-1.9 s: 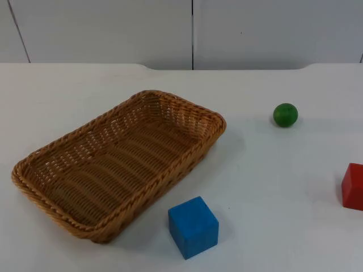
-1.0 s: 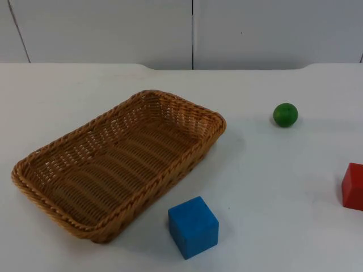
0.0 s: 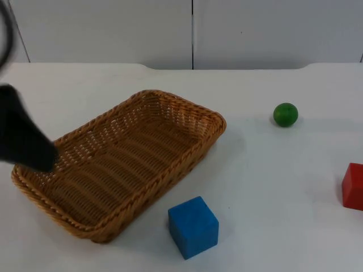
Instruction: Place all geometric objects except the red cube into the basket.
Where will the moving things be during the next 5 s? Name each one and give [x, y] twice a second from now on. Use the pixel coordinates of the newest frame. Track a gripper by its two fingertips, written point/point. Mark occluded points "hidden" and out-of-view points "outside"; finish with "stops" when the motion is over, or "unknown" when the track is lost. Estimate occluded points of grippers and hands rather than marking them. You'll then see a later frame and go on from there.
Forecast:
blue cube: [193, 227] [193, 227] [193, 227] [193, 227] [193, 227] [195, 229] [188, 236] [166, 126] [81, 77] [76, 114] [90, 156]
robot's left gripper: outside/[37, 166] [126, 194]/[178, 228] [188, 201]/[222, 254] [190, 205]/[215, 258] [190, 208]/[214, 259] [191, 215]/[215, 266] [181, 218]/[199, 252] [174, 106]/[207, 131] [51, 61]/[86, 73] [60, 95]/[90, 105] [75, 152]/[102, 162]

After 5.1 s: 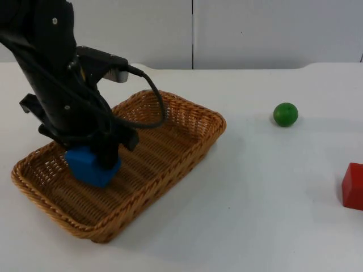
blue cube: [93, 163] [99, 170] stops
green ball: [285, 115] [285, 115] [285, 115] [285, 115] [285, 115] [285, 115] [285, 115] [285, 115] [285, 115] [296, 79] [293, 51]
robot's left gripper: [80, 153]/[107, 163] [71, 157]/[121, 170] [32, 83]/[91, 96] outside outside outside outside outside outside outside outside
robot's right gripper: outside outside outside outside outside outside [355, 90]/outside [277, 107]/[314, 94] [264, 120]/[297, 107] [275, 94]/[293, 88] [294, 48]/[314, 41]

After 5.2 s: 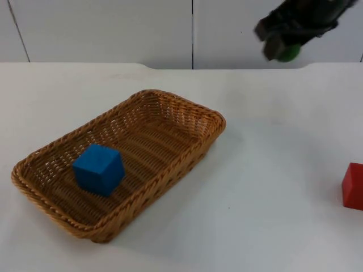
green ball: [286, 49] [198, 79] [172, 113] [167, 149] [165, 154] [171, 155] stops
robot's right gripper: [265, 56]/[285, 48] [174, 88]/[193, 76] [154, 120]/[173, 110] [150, 151]/[177, 135] [144, 25]/[183, 12] outside outside outside outside outside outside

